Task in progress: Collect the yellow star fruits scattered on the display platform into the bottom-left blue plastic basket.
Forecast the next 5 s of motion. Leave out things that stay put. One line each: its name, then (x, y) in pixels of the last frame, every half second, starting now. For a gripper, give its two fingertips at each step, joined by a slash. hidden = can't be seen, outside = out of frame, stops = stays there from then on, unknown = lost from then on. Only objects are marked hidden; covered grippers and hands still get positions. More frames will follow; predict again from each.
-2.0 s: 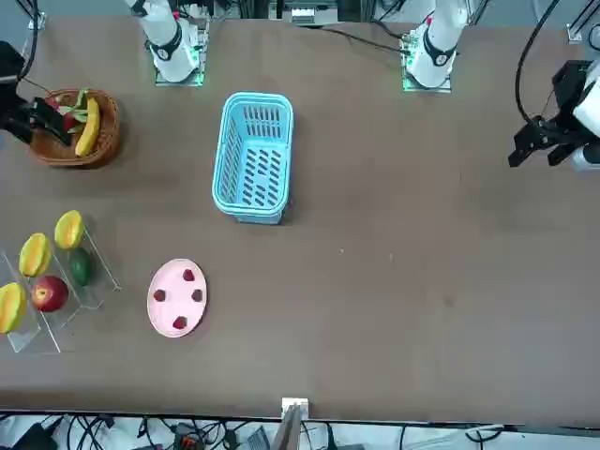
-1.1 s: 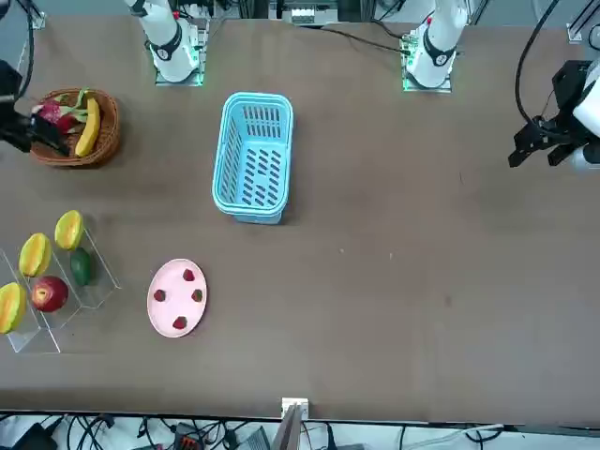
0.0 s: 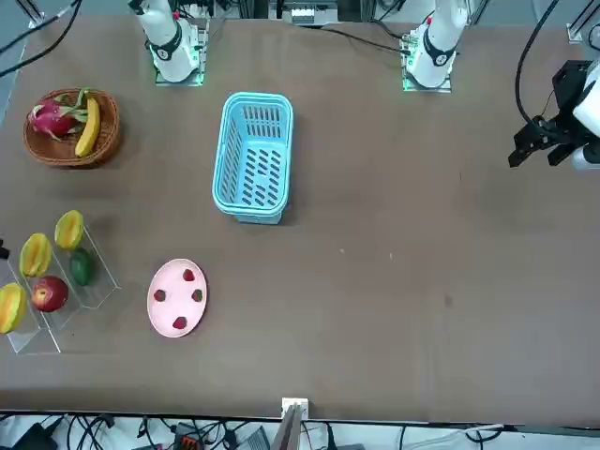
yellow star fruit: (10, 307) (10, 307) (10, 307) (10, 307) (10, 307) (10, 307) (9, 309) (9, 309) (15, 283) (20, 258) (62, 225)
left gripper: (8, 255)/(0, 252) (5, 277)/(0, 275) (6, 292)/(0, 291) (10, 300)/(0, 300) (14, 306)/(0, 305) (19, 311)/(0, 310) (14, 314)/(3, 310) (14, 314)/(3, 310) (19, 289)/(7, 285) (24, 264)/(12, 260) (66, 231)/(54, 227)

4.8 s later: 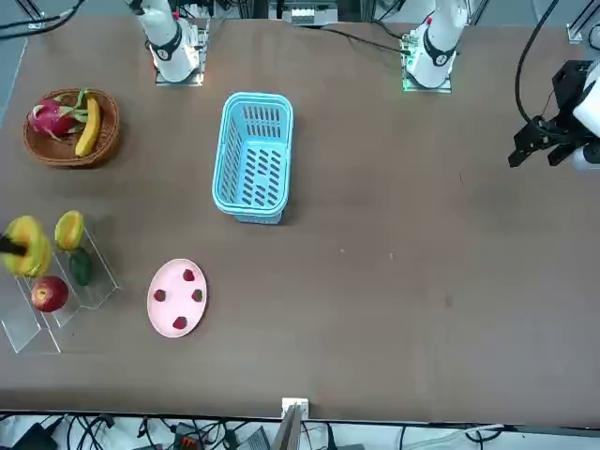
yellow star fruit: (22, 245) (101, 205) (179, 166) (241, 138) (253, 144) (266, 149) (272, 152) stops
left gripper: (26, 251)/(14, 247) (106, 212)/(94, 207) (186, 172)/(174, 167) (238, 145)/(224, 140) (205, 157)/(181, 152) (172, 169)/(138, 165) (104, 178)/(67, 171) (38, 191)/(17, 184) (19, 209)/(1, 204) (30, 229)/(3, 225) (32, 242)/(7, 238)

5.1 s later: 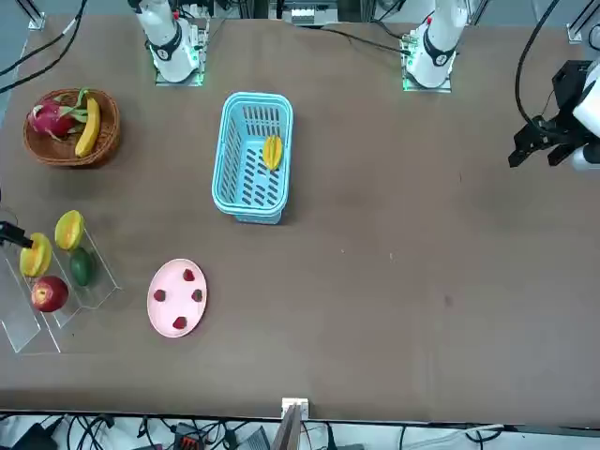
yellow star fruit: (36, 255) (36, 255) (36, 255) (36, 255) (36, 256) (37, 257) (34, 247) (59, 228) (112, 200) (173, 166) (228, 140)
left gripper: (32, 246)/(7, 241) (36, 251)/(12, 247) (40, 256)/(16, 254) (42, 260)/(20, 257) (41, 261)/(25, 258) (37, 263)/(28, 259) (33, 255)/(24, 250) (57, 238)/(48, 232) (110, 213)/(102, 204) (171, 182)/(163, 171) (228, 148)/(220, 139)

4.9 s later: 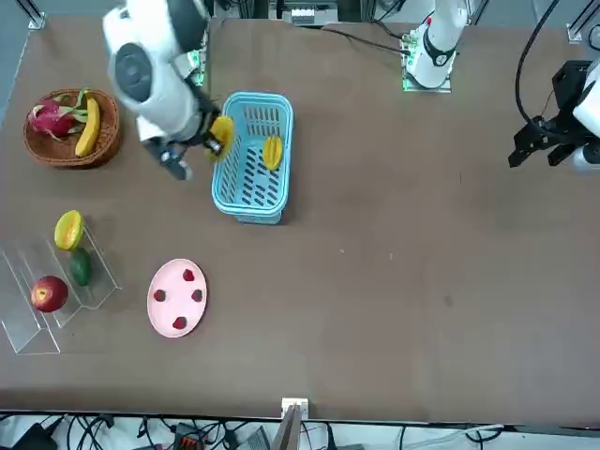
yellow star fruit: (220, 138) (252, 145) (257, 164) stops
left gripper: (220, 150)/(212, 140) (252, 143)/(243, 136) (230, 157)/(208, 146) (142, 168)/(108, 160) (81, 189)/(50, 183) (64, 205)/(35, 200) (64, 213)/(35, 207) (65, 211)/(37, 206) (68, 213)/(41, 208) (72, 222)/(46, 217) (73, 229)/(50, 224)

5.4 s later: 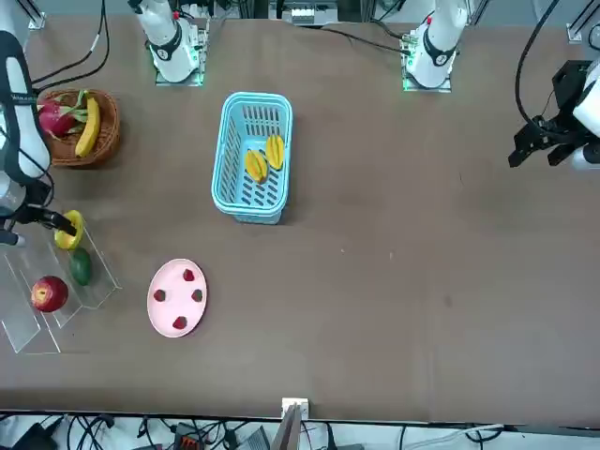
yellow star fruit: (69, 230) (69, 230) (70, 229) (67, 216) (76, 177) (136, 143) (200, 137) (239, 150) (247, 195) stops
left gripper: (75, 233)/(52, 227) (73, 236)/(59, 230) (69, 236)/(60, 230) (67, 223)/(58, 218) (75, 185)/(64, 181) (135, 152)/(123, 147) (201, 143)/(191, 136) (241, 154)/(232, 146) (233, 171)/(210, 157) (177, 182)/(146, 167) (116, 166)/(78, 156)

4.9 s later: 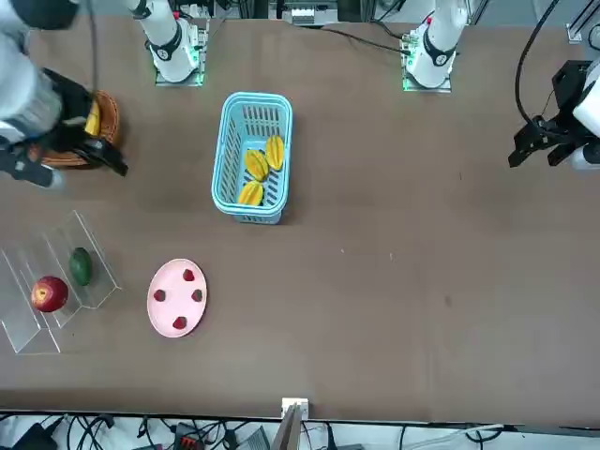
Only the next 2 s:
left gripper: (126, 172)/(89, 161) (90, 146)/(51, 140) (76, 127)/(34, 125) (82, 127)/(40, 125) (84, 129)/(43, 125)

